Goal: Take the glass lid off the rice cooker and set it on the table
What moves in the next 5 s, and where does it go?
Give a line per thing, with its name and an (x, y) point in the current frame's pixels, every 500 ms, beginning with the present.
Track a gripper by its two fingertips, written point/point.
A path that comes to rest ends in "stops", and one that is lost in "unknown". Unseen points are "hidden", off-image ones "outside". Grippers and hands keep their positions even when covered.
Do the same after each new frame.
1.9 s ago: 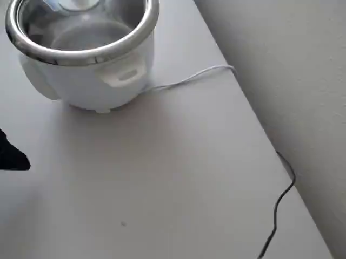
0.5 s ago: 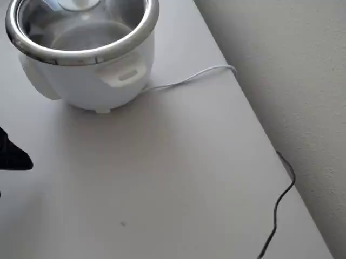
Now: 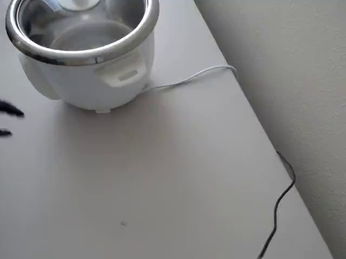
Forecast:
glass lid with white knob: (82, 8) (82, 8) (82, 8) (82, 8) (80, 7) (77, 5) (75, 3) (68, 82) (61, 160) (71, 168) (81, 176)
black robot gripper: (24, 115)/(12, 134) (24, 57)/(17, 69) (25, 0)/(23, 3) (54, 0)/(49, 10) (64, 3)/(58, 15) (61, 7)/(56, 18) (58, 12)/(55, 21) (63, 64)/(54, 69) (68, 117)/(53, 118) (79, 135)/(67, 137) (90, 154)/(81, 156)

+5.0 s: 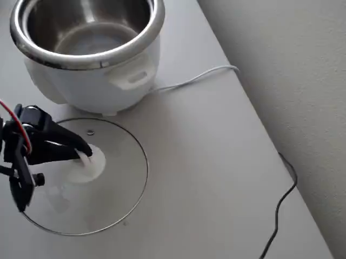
glass lid with white knob: (81, 176) (87, 191) (94, 204) (107, 206) (120, 208) (125, 208) stops
black robot gripper: (90, 154)/(81, 156) (97, 168)/(87, 171) (102, 177)/(93, 181) (106, 162)/(97, 177) (110, 148)/(101, 173) (94, 146)/(87, 169) (65, 153)/(61, 165) (41, 160)/(39, 163) (41, 162)/(39, 166) (40, 165)/(39, 168) (40, 166)/(38, 170)

